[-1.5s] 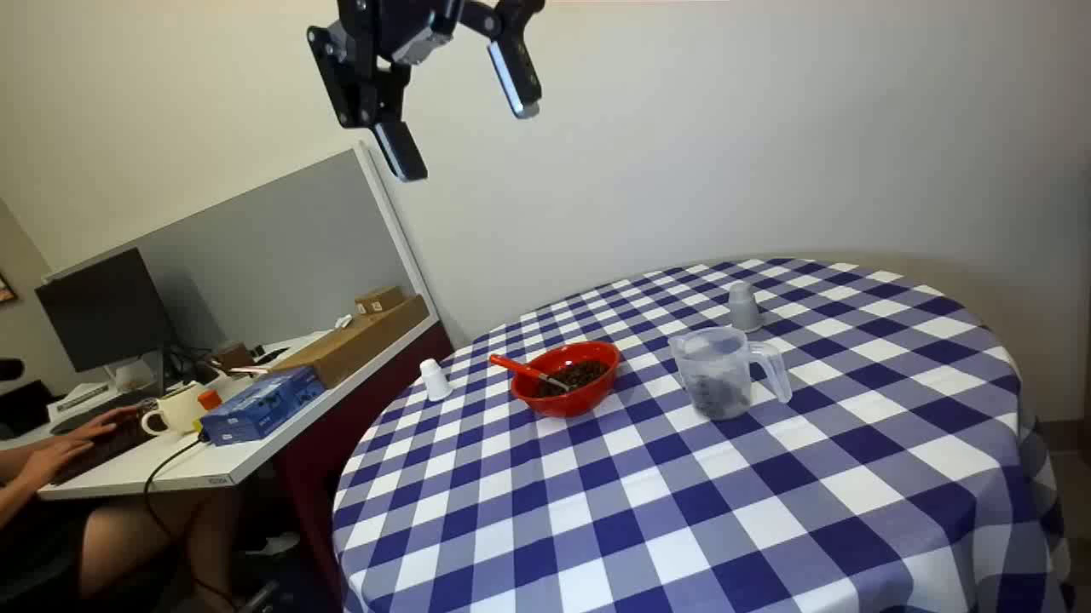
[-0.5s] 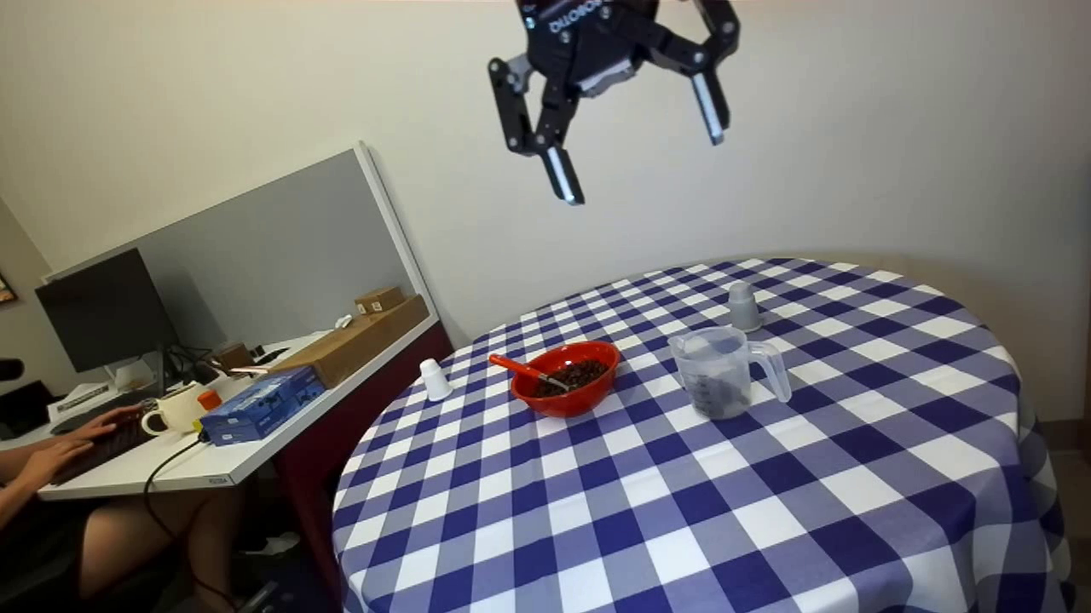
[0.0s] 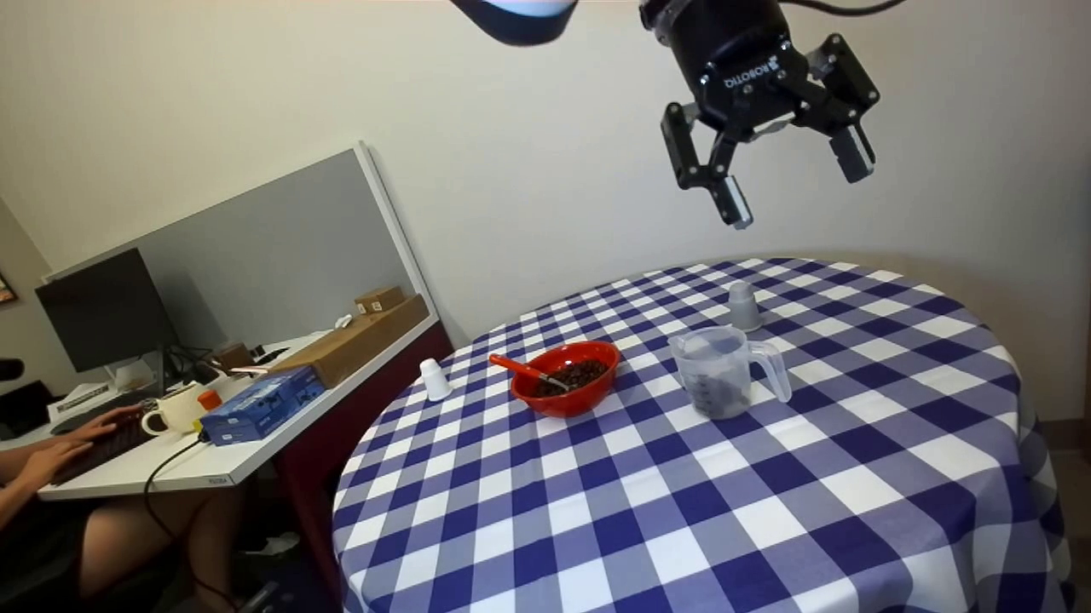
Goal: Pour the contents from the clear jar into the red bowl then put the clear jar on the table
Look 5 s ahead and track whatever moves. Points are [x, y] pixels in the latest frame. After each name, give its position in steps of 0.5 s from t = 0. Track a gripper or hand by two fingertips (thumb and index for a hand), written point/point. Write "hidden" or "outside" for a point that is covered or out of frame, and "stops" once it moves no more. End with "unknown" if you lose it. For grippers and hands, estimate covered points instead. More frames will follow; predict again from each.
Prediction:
clear plastic measuring jar: [723, 371] [723, 371] [723, 371] [723, 371] [723, 371] [723, 371] [723, 370] [722, 367] [716, 356] [698, 332] [664, 306]
dark beans: [718, 397] [718, 397] [718, 397] [718, 397] [718, 397] [718, 397] [717, 396] [716, 393] [710, 381] [699, 354] [677, 323]
gripper: [870, 184]/[759, 231] [906, 251]/[844, 281] [880, 305]/[849, 325] [837, 327]/[807, 342] [809, 343]/[781, 358] [784, 356]/[757, 370] [781, 369]/[767, 378] [779, 374]/[770, 379] [770, 357]/[762, 364] [738, 314]/[732, 324] [690, 278]/[688, 289]

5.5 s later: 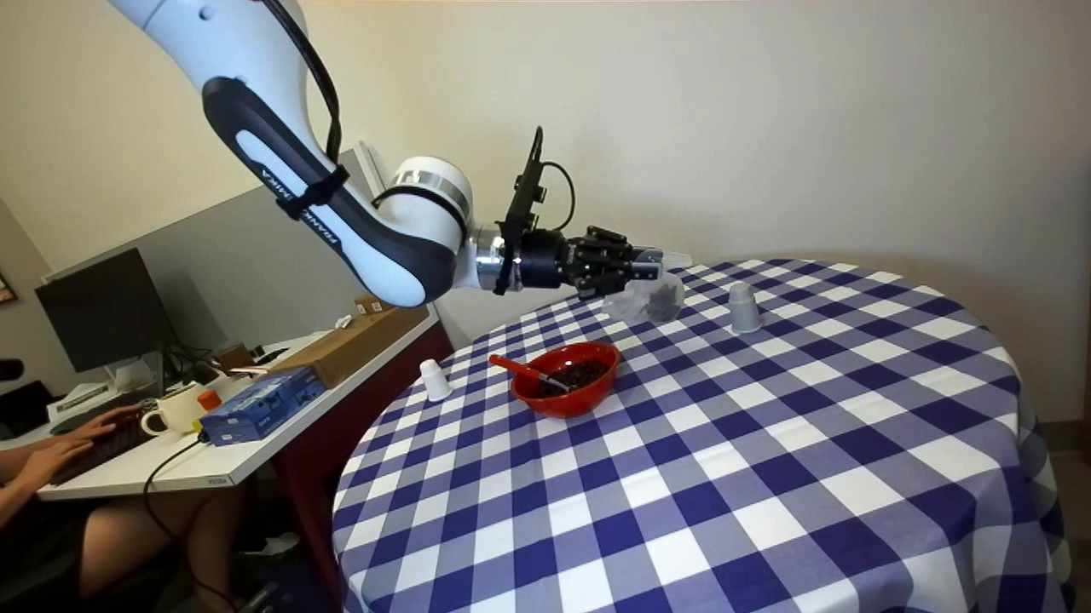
clear plastic measuring jar: [643, 288] [628, 283] [612, 289] [608, 293] [602, 288] [596, 272] [590, 259] [578, 252] [569, 245] [565, 239] [566, 234]
dark beans: [661, 303] [650, 296] [636, 298] [632, 301] [626, 295] [616, 279] [607, 274] [590, 277] [576, 306] [573, 360] [574, 373]
gripper: [659, 258]/[660, 271] [632, 249]/[635, 263] [605, 255]/[609, 268] [597, 262]/[602, 275] [586, 256]/[593, 269] [578, 243]/[586, 256] [571, 233]/[580, 245] [557, 225]/[567, 237] [547, 222]/[558, 233] [538, 214]/[550, 225] [541, 211]/[552, 223]

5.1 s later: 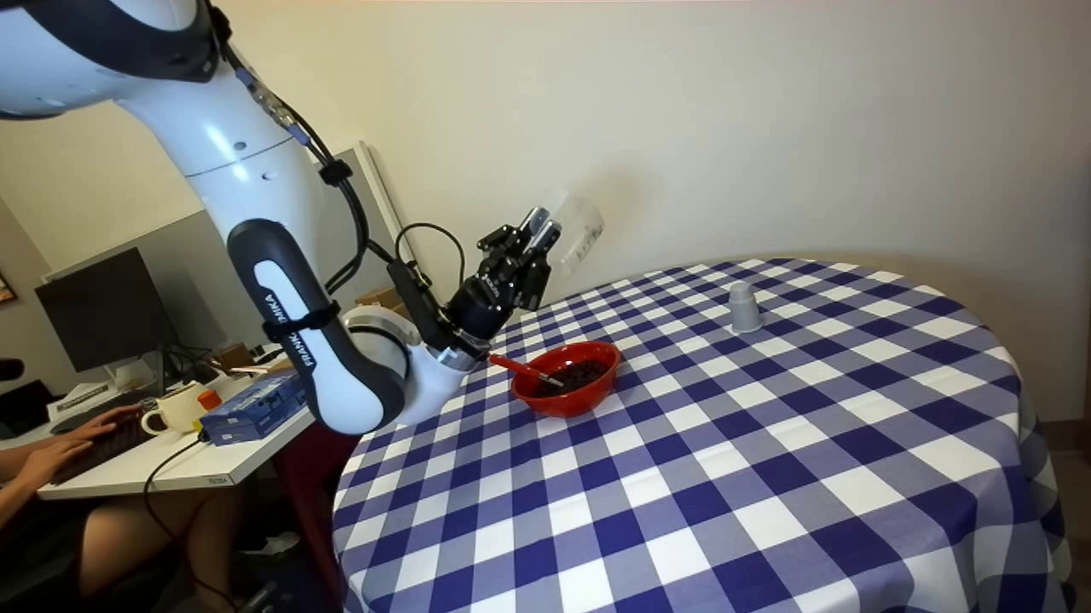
clear plastic measuring jar: [566, 233] [609, 233] [658, 206] [748, 207] [746, 265] [721, 337] [713, 360] stops
human hand on the right: [112, 426]/[138, 409] [70, 404]/[85, 388] outside outside outside outside outside outside outside outside outside
gripper: [544, 212]/[555, 224] [594, 209]/[600, 225] [659, 176]/[659, 193] [772, 166]/[767, 181] [809, 214]/[799, 224] [778, 313]/[761, 317] [724, 380]/[704, 377] [730, 363]/[708, 361] [755, 368]/[734, 371] [763, 368]/[724, 373] [756, 328]/[678, 329]

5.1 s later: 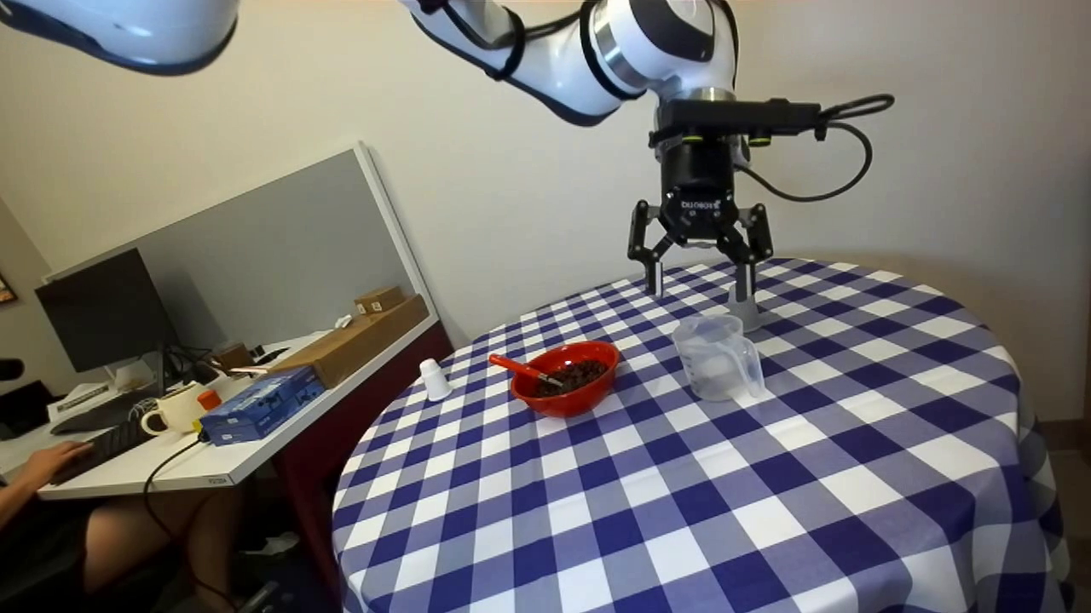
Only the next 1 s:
gripper: [745, 306]/[663, 305] [670, 271]/[592, 271] [611, 285]/[542, 290]

